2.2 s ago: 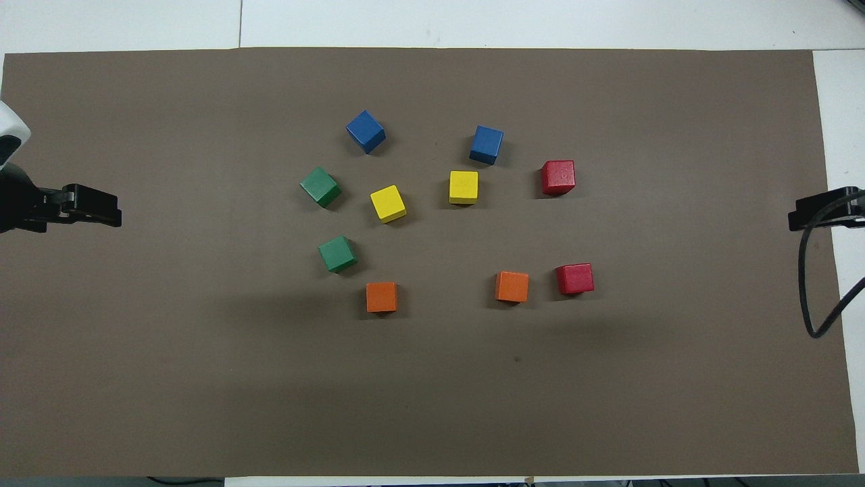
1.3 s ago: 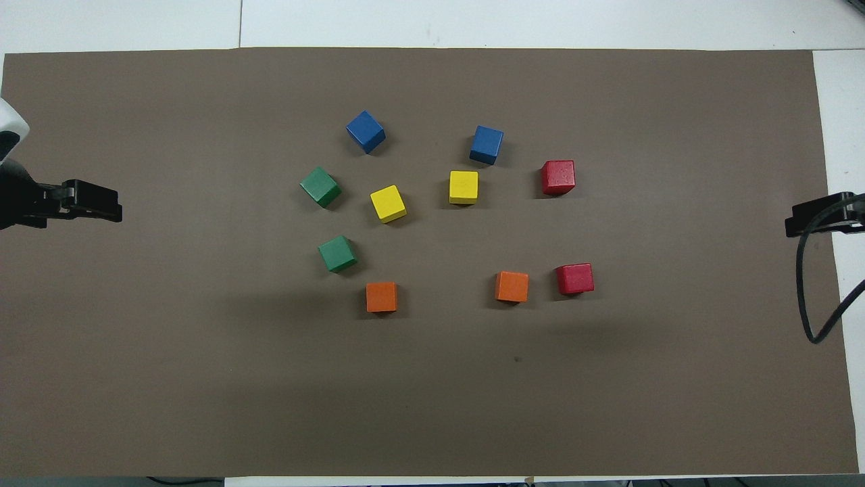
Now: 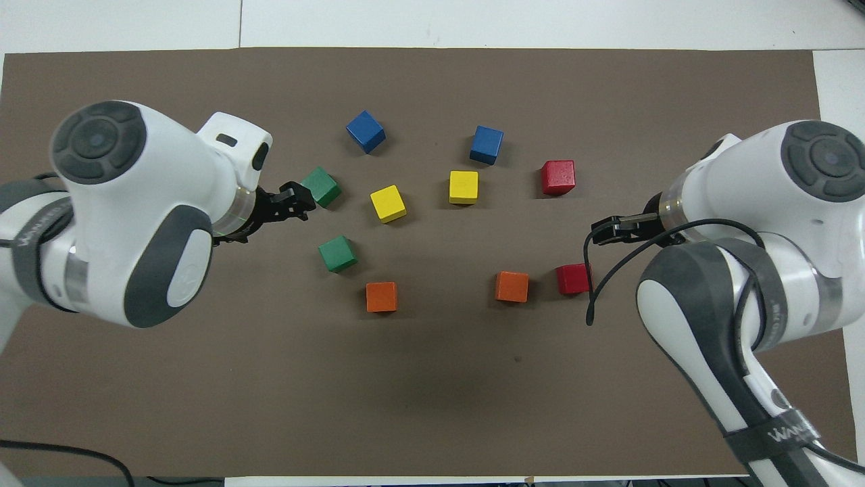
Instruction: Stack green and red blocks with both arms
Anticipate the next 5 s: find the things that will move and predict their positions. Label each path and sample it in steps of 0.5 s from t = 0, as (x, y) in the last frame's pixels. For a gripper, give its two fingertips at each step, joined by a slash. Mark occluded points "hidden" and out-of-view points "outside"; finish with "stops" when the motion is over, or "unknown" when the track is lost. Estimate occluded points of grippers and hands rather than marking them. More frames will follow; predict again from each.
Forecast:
green block: (338, 254) (338, 254) (338, 254) (338, 254) (338, 254) (338, 254) (305, 257) (219, 248) (156, 234) (164, 228) (171, 233)
red block: (576, 279) (576, 279) (576, 279) (576, 279) (576, 279) (576, 279) (576, 279) (576, 277) (610, 258) (673, 226) (679, 223)
robot's left gripper: (299, 212)/(245, 233) (334, 212)/(285, 231) (353, 227)/(308, 246) (352, 233)/(308, 252) (353, 233)/(310, 254) (357, 238)/(314, 258) (338, 247)/(312, 258) (210, 237)/(179, 243) (168, 223)/(138, 225) (180, 219)/(151, 221) (188, 227)/(161, 228)
robot's right gripper: (659, 234)/(602, 237) (623, 245)/(570, 251) (613, 263)/(563, 269) (611, 271)/(562, 276) (598, 276)/(549, 279) (590, 280)/(542, 280) (593, 284)/(546, 284) (595, 286)/(553, 285) (611, 270)/(583, 268) (699, 234)/(671, 236) (691, 231)/(664, 234)

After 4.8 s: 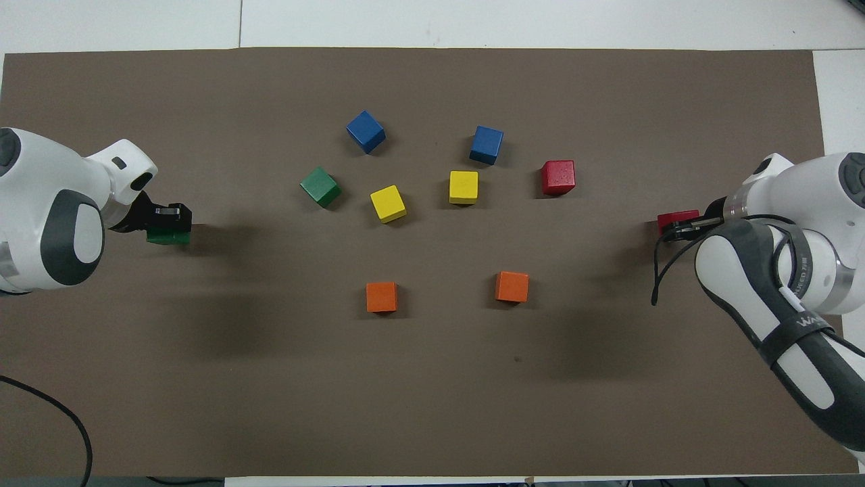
robot's left gripper: (184, 223)/(156, 225) (191, 229)/(163, 231) (192, 231)/(165, 234) (199, 229)/(153, 234) (199, 199)/(150, 208) (263, 172)/(217, 196) (317, 159)/(276, 188) (332, 163)/(293, 190) (338, 174)/(300, 200) stops
robot's right gripper: (693, 233)/(666, 235) (694, 227)/(667, 230) (700, 225)/(674, 229) (702, 226)/(676, 230) (713, 224)/(670, 230) (694, 197)/(644, 204) (676, 166)/(628, 178) (623, 151)/(575, 159) (594, 148)/(547, 153) (609, 158)/(563, 156) (598, 163)/(554, 161)

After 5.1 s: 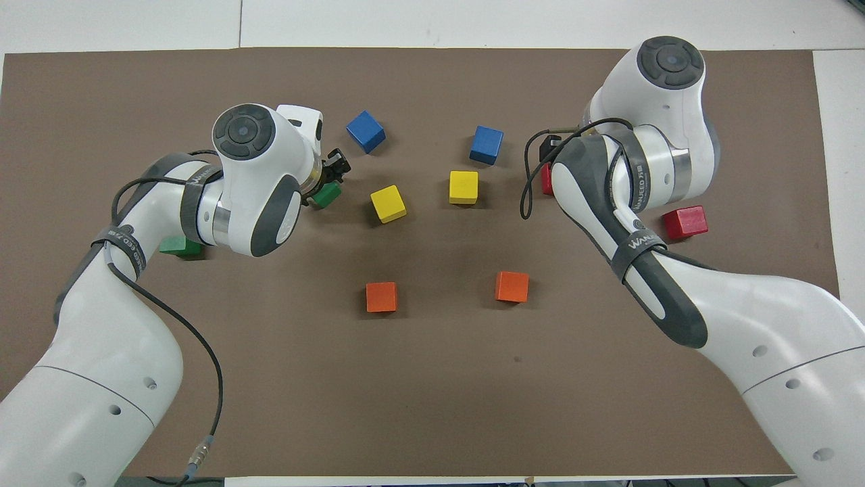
green block: (322, 189) (304, 194) (215, 207) (153, 223) (154, 228) (149, 231) (156, 233) (164, 239) stops
red block: (558, 177) hidden hidden hidden hidden hidden hidden (636, 158) (669, 190) (707, 215) (703, 219)
robot's left gripper: (336, 176)/(304, 198) (318, 185)/(294, 199) (224, 201)/(193, 209) (154, 222)/(122, 224) (169, 222)/(140, 225) (166, 227)/(137, 230) (171, 230)/(143, 233) (177, 236)/(149, 239) (178, 237)/(149, 240) (187, 237)/(138, 242) (157, 225)/(104, 231)
robot's right gripper: (597, 164)/(552, 162) (586, 169)/(542, 171) (584, 172)/(542, 176) (585, 177)/(542, 181) (583, 177)/(541, 181) (583, 177)/(541, 181) (580, 174)/(553, 176) (651, 158)/(623, 163) (682, 192)/(654, 199) (721, 217)/(692, 223) (716, 224)/(688, 230)

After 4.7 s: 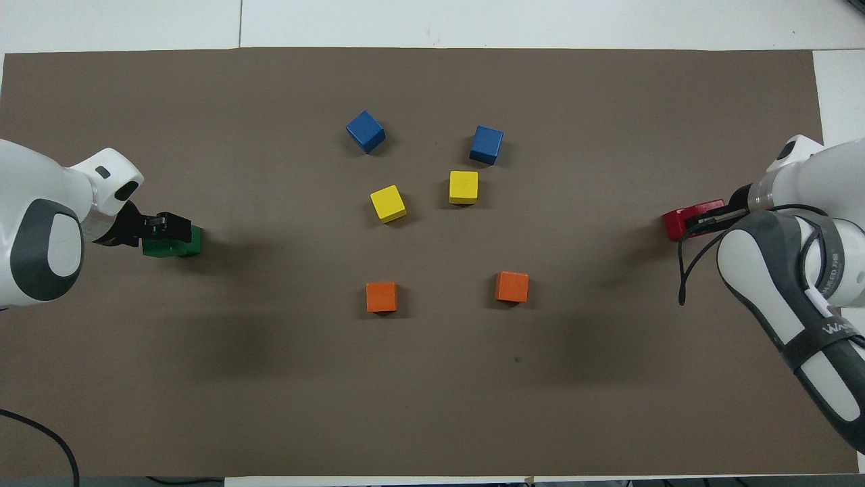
robot's left gripper: (184, 234)/(135, 239) (133, 225)/(76, 232) (79, 252)/(12, 261) (87, 247)/(17, 252) (98, 244)/(29, 247) (101, 246)/(32, 249) (104, 246)/(35, 249) (127, 247)/(58, 246) (121, 247)/(52, 246) (108, 246)/(38, 247) (104, 246)/(34, 248)
robot's right gripper: (718, 220)/(690, 226) (715, 223)/(687, 229) (716, 225)/(688, 231) (715, 223)/(687, 229) (715, 223)/(687, 229) (714, 223)/(687, 228) (719, 223)/(680, 230) (731, 210)/(681, 219) (776, 185)/(715, 197) (853, 180)/(777, 193) outside/(791, 199)

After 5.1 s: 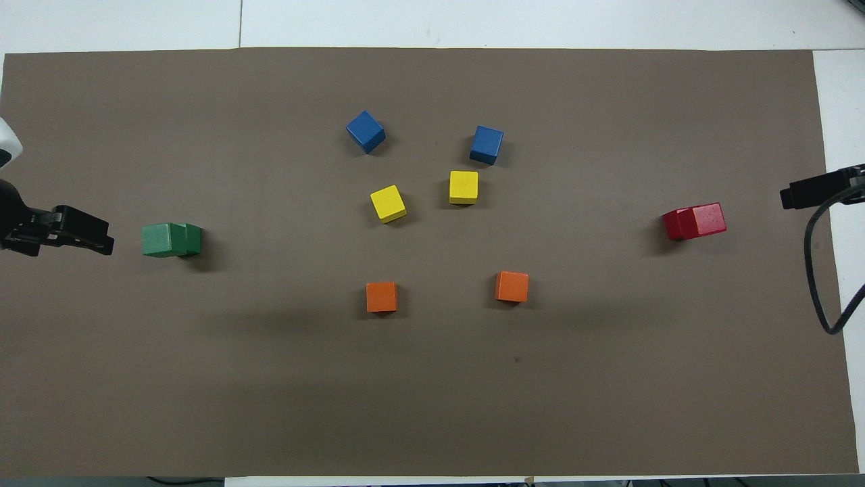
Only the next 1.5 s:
robot's right gripper: outside/(789, 199) outside/(791, 208) outside/(806, 213) outside/(806, 218)

